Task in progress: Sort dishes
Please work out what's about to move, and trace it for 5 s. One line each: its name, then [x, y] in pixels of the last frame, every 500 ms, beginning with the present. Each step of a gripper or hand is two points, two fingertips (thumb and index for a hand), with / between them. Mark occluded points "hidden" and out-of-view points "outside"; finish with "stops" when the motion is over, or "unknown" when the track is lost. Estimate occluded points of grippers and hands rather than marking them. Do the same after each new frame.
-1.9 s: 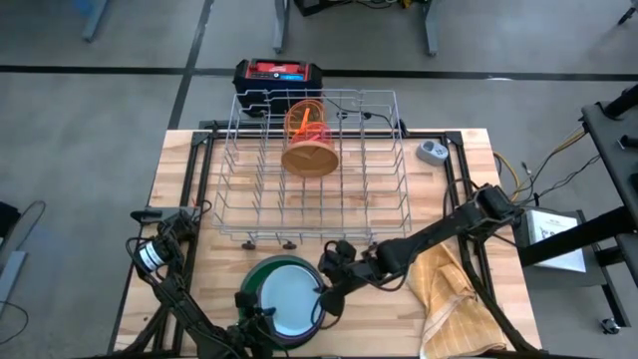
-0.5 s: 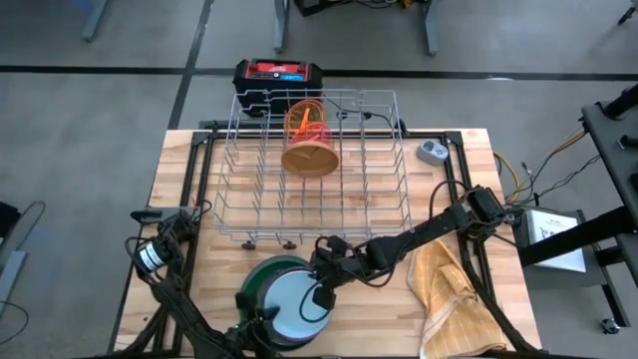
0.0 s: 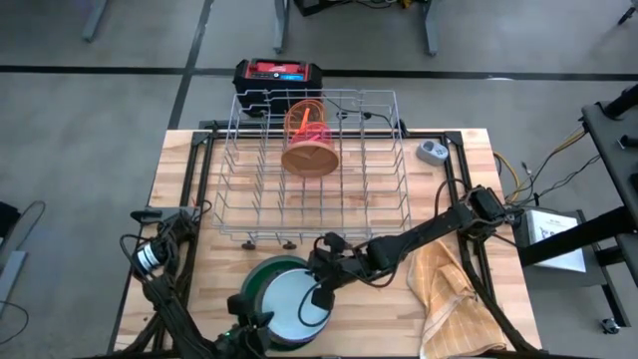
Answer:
light blue plate: [293, 304] [314, 254] [329, 198] [324, 166] [308, 171] [307, 171] [308, 174] [309, 176] [307, 176] [304, 178] [304, 182]
robot's left gripper: [272, 314]/[272, 314] [267, 331]/[267, 331] [267, 321]/[267, 321] [257, 292]/[257, 292] [249, 269]/[249, 269] stops
robot's right gripper: [307, 274]/[307, 274] [329, 252]/[329, 252] [366, 173]/[366, 173] [362, 144]/[362, 144] [321, 147]/[321, 147] [324, 150]/[324, 150] [327, 154]/[327, 154] [325, 156]/[325, 156] [322, 155]/[322, 155] [319, 159]/[319, 158] [317, 165]/[319, 161]

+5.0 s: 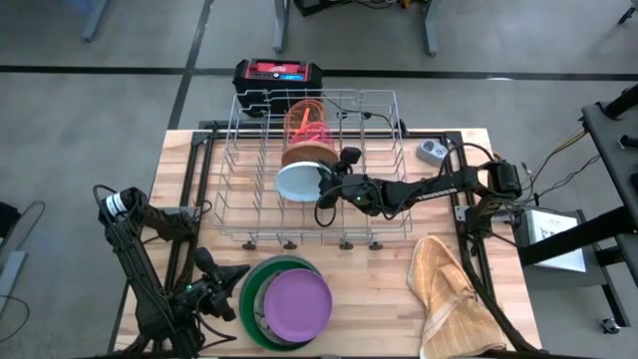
robot's left gripper: [250, 267]/[250, 267] [250, 267]/[250, 267] [250, 267]/[250, 267] [250, 267]/[250, 267] [250, 267]/[250, 267] [250, 267]/[250, 267] [250, 267]/[250, 267] [256, 257]/[256, 257] [268, 283]/[268, 283] [273, 311]/[273, 311] [276, 311]/[276, 311]
robot's right gripper: [317, 165]/[319, 161] [316, 168]/[321, 160] [314, 170]/[319, 160] [311, 169]/[318, 155] [309, 163]/[320, 146] [309, 168]/[319, 149] [315, 173]/[325, 153] [338, 225]/[345, 206] [348, 273]/[357, 255] [340, 288]/[350, 274] [328, 295]/[337, 280]

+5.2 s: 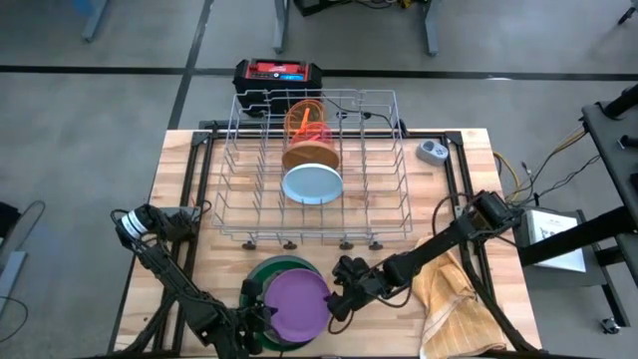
purple plate: [298, 305] [298, 303] [299, 306] [304, 313] [305, 303] [314, 282] [326, 243] [320, 190] [308, 191] [315, 169] [322, 146]
grey-green floral plate: [290, 306] [290, 306] [294, 308] [303, 316] stops
large dark green plate: [282, 303] [282, 303] [286, 305] [296, 312] stops
robot's left gripper: [277, 312]/[277, 312] [280, 312]/[280, 312] [284, 313]/[284, 313] [280, 308]/[280, 308] [277, 302]/[277, 302] [270, 293]/[270, 293] [270, 284]/[270, 284] [269, 285]/[269, 285] [268, 285]/[268, 285] [267, 282]/[267, 282] [260, 269]/[260, 269]
robot's right gripper: [324, 299]/[333, 283] [319, 298]/[326, 286] [321, 290]/[322, 289] [321, 288]/[321, 288] [321, 276]/[321, 275] [331, 257]/[332, 257] [358, 208]/[358, 207] [348, 176]/[349, 175] [332, 181]/[332, 181] [334, 171]/[335, 171] [348, 142]/[349, 141]

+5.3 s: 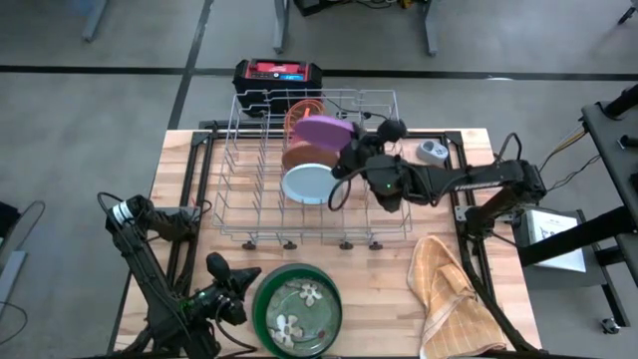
purple plate: [326, 133] [337, 111] [344, 91] [361, 90] [361, 85] [359, 90] [358, 96] [357, 101] [354, 101] stops
human hand: outside outside outside [442, 340]/[446, 323] [434, 326]/[439, 310] [425, 315]/[430, 299] [420, 311]/[423, 295] [416, 310]/[419, 294] [415, 305]/[422, 293] [420, 306]/[432, 296] outside
robot's right gripper: [353, 124]/[354, 123] [367, 106]/[367, 105] [369, 72]/[370, 72] [381, 70]/[381, 69] [379, 66]/[379, 66] [374, 74]/[374, 74] [369, 80]/[370, 80] [367, 87]/[367, 87] [367, 94]/[369, 90] [376, 98]/[379, 90] [396, 104]/[401, 95]

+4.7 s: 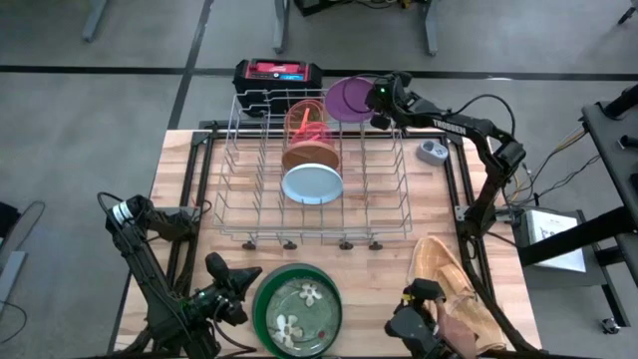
robot's left gripper: [261, 269]/[261, 269] [263, 267]/[263, 267] [267, 305]/[267, 305] [272, 332]/[272, 332] [273, 334]/[273, 334] [274, 331]/[274, 331] [275, 330]/[275, 330] [279, 330]/[279, 330] stops
robot's right gripper: [380, 99]/[384, 90] [400, 112]/[408, 105] [387, 175]/[391, 168] [380, 256]/[380, 249] [364, 275]/[366, 265] [369, 295]/[372, 284] [361, 314]/[365, 305] [337, 309]/[342, 299] [329, 304]/[334, 295] [319, 313]/[323, 304] [319, 303]/[320, 301]

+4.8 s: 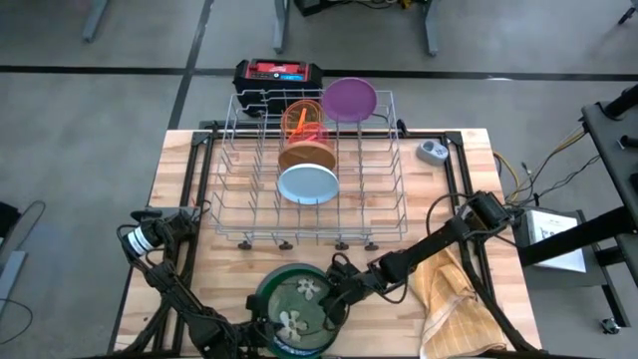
grey-green floral plate: [304, 311] [307, 304] [310, 297] [307, 211] [278, 139] [250, 139] [248, 143] [248, 146] [249, 149] [250, 153] [252, 157]
robot's left gripper: [283, 326]/[283, 326] [279, 334]/[279, 334] [266, 347]/[266, 347] [245, 336]/[245, 336] [244, 331]/[244, 331] [230, 341]/[230, 341] stops
robot's right gripper: [320, 304]/[321, 302] [320, 296]/[320, 295] [328, 282]/[329, 280] [339, 197]/[340, 195] [303, 119]/[304, 118] [263, 131]/[264, 130] [262, 131]/[262, 131] [260, 130]/[260, 129] [260, 135]/[261, 134] [262, 140]/[263, 139] [263, 143]/[264, 143]

